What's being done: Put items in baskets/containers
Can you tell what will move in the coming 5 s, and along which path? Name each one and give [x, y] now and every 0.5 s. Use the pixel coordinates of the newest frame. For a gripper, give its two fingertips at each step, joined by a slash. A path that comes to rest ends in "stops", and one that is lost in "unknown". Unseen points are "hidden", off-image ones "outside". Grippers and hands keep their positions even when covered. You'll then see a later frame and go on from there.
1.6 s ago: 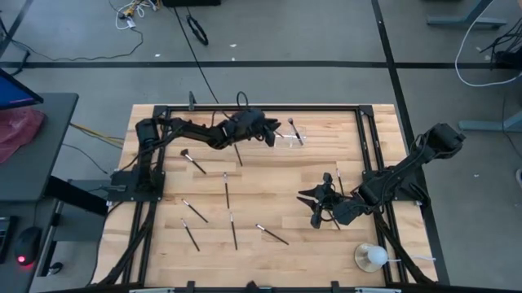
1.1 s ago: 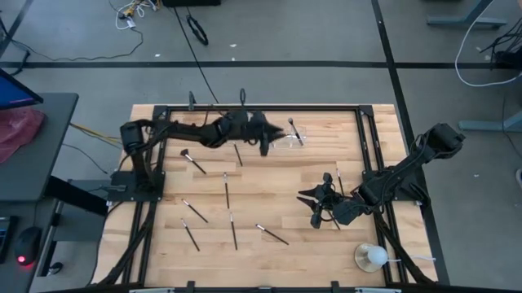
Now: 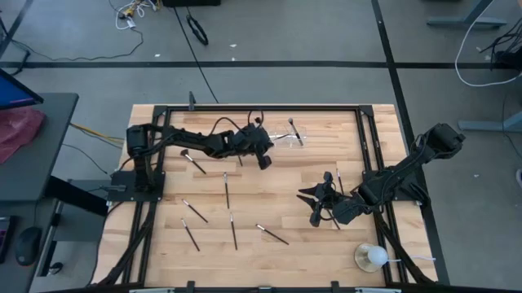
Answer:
robot's left gripper: [274, 145]/[274, 146] [275, 131]/[275, 132] [279, 146]/[279, 146] [274, 138]/[274, 138] [273, 130]/[273, 130] [276, 147]/[276, 147] [272, 132]/[272, 132] [272, 123]/[272, 123] [275, 143]/[275, 143] [274, 136]/[274, 136] [276, 150]/[276, 150]

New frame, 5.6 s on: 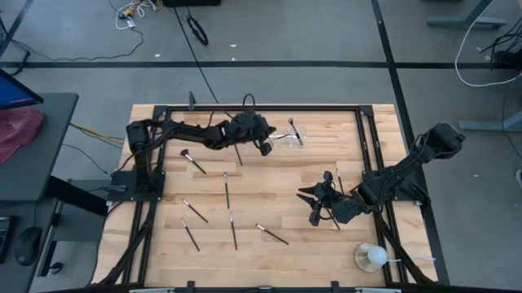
thin black makeup brush: [329, 214] [329, 214] [329, 214] [329, 214] [328, 214] [319, 210] [308, 211] [297, 217] [291, 196] [285, 168] [263, 126]
robot's left gripper: [276, 129]/[276, 129] [277, 142]/[277, 142] [268, 179]/[268, 179] [267, 182]/[267, 182] [267, 182]/[267, 182] [269, 195]/[269, 195] [279, 197]/[278, 209] [294, 213]/[290, 224] [292, 217]/[291, 220] [286, 168]/[287, 169] [264, 120]/[265, 121]
robot's right gripper: [297, 194]/[299, 190] [307, 195]/[309, 191] [325, 210]/[328, 202] [326, 215]/[329, 207] [327, 212]/[328, 210] [319, 208]/[319, 208] [302, 213]/[302, 213] [291, 218]/[291, 218] [291, 218]/[291, 218] [303, 208]/[305, 202] [299, 207]/[301, 201]

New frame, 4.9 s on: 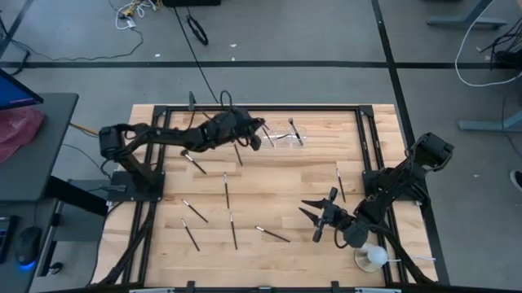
thin black makeup brush: [341, 185] [341, 185] [341, 185] [341, 185] [341, 185] [341, 185] [340, 185] [337, 186] [333, 187] [327, 191] [308, 210]
robot's left gripper: [265, 121]/[266, 122] [264, 128]/[265, 129] [263, 127]/[265, 129] [268, 115]/[273, 121] [265, 138]/[268, 146] [285, 186]/[286, 195] [286, 190]/[288, 199] [286, 190]/[288, 199] [286, 190]/[288, 199] [286, 188]/[288, 197] [294, 197]/[293, 207]
robot's right gripper: [299, 208]/[302, 202] [298, 207]/[300, 201] [298, 207]/[300, 201] [298, 207]/[300, 201] [302, 204]/[306, 196] [332, 185]/[341, 179] [334, 182]/[344, 178] [335, 184]/[339, 182] [335, 183]/[336, 183] [324, 184]/[324, 184] [301, 207]/[301, 207]

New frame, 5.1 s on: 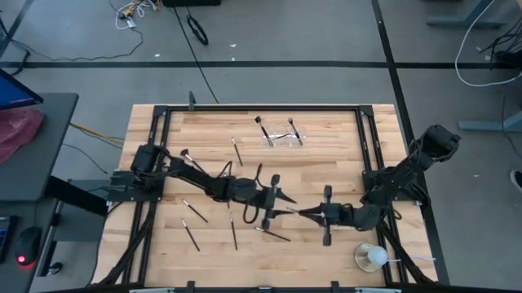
thin black makeup brush: [304, 214] [300, 209] [296, 203] [293, 199] [291, 197] [291, 177] [293, 145] [294, 139] [296, 133] stops
robot's left gripper: [297, 203]/[295, 213] [298, 210]/[295, 220] [296, 210]/[296, 212] [293, 196]/[293, 197] [293, 196]/[293, 197] [286, 185]/[286, 192] [268, 183]/[269, 189] [263, 181]/[264, 187] stops
robot's right gripper: [300, 213]/[300, 213] [299, 216]/[299, 215] [300, 213]/[300, 209] [292, 206]/[294, 196] [284, 202]/[285, 199] [291, 183]/[291, 182] [290, 126]/[291, 125] [290, 121]/[290, 120] [293, 127]/[295, 125] [291, 127]/[296, 122] [281, 214]/[281, 209]

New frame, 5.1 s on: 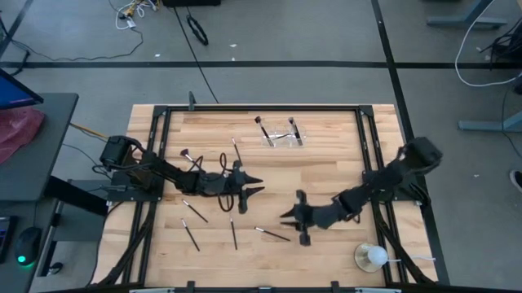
small-tipped black makeup brush: [272, 234] [272, 234] [275, 230] [275, 225] [281, 223] [287, 221] [280, 220] [273, 218] [271, 210] [270, 200] [272, 172]
robot's left gripper: [263, 181]/[265, 187] [263, 191]/[264, 198] [262, 195]/[263, 202] [262, 194]/[263, 200] [263, 194]/[263, 200] [263, 209]/[261, 216] [266, 214]/[264, 222] [265, 221]/[265, 222] [269, 202]/[269, 203] [269, 198]/[269, 199] [268, 190]/[269, 199]
robot's right gripper: [280, 222]/[280, 216] [271, 239]/[271, 226] [278, 228]/[279, 222] [279, 222]/[279, 221] [290, 208]/[290, 208] [287, 222]/[287, 222] [271, 218]/[271, 218] [270, 220]/[270, 219] [271, 210]/[274, 202] [263, 201]/[266, 194] [268, 195]/[268, 195]

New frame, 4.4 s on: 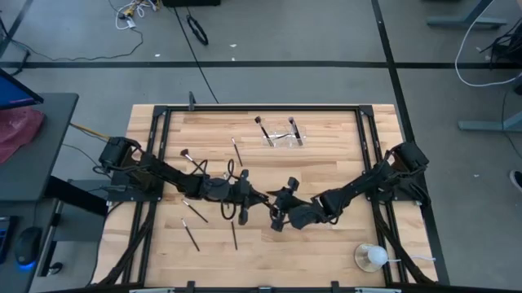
small-tipped black makeup brush: [270, 205] [272, 178] [273, 151] [276, 133] [280, 132] stops
robot's left gripper: [269, 198]/[269, 199] [270, 192]/[270, 199] [255, 186]/[256, 197] [257, 194]/[258, 203] [257, 194]/[258, 203] [257, 194]/[258, 203] [258, 194]/[259, 203] [249, 197]/[251, 206] [209, 179]/[216, 185] [187, 163]/[201, 167] [187, 158]/[200, 161]
robot's right gripper: [263, 202]/[267, 193] [265, 199]/[266, 198] [269, 163]/[269, 163] [271, 126]/[271, 125] [274, 130]/[275, 129] [276, 133]/[280, 127] [276, 158]/[277, 153] [273, 195]/[273, 195] [281, 199]/[281, 199] [284, 200]/[284, 200] [279, 203]/[279, 203]

